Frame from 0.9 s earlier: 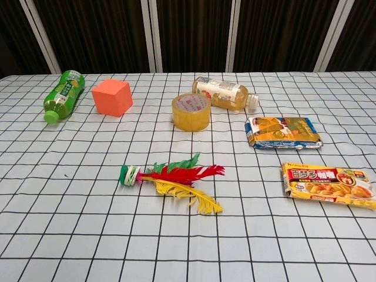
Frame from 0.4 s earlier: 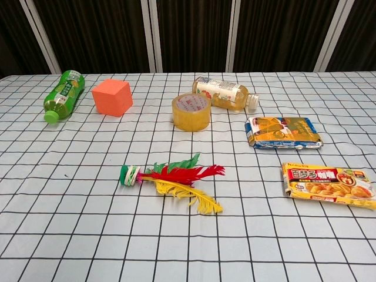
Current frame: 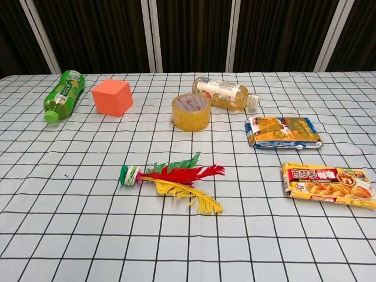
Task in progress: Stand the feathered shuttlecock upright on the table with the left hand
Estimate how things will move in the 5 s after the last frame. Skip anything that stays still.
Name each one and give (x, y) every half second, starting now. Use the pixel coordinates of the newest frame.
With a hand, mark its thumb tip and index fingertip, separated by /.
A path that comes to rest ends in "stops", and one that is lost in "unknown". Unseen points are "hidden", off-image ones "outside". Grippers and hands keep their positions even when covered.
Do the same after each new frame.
colorful feathered shuttlecock: (173, 179) (173, 179) (173, 179) (173, 179) (173, 180) (173, 179) (173, 154) (132, 135) (119, 137) (111, 144) (102, 147)
left robot hand: outside (88, 152)/(100, 124) (146, 167)/(151, 149) (165, 179)/(169, 163) (164, 176)/(165, 167) (164, 172)/(162, 169) (165, 156)/(163, 151) (128, 141)/(129, 135) (116, 144)/(119, 137) (105, 152)/(110, 133) (52, 152)/(61, 70)

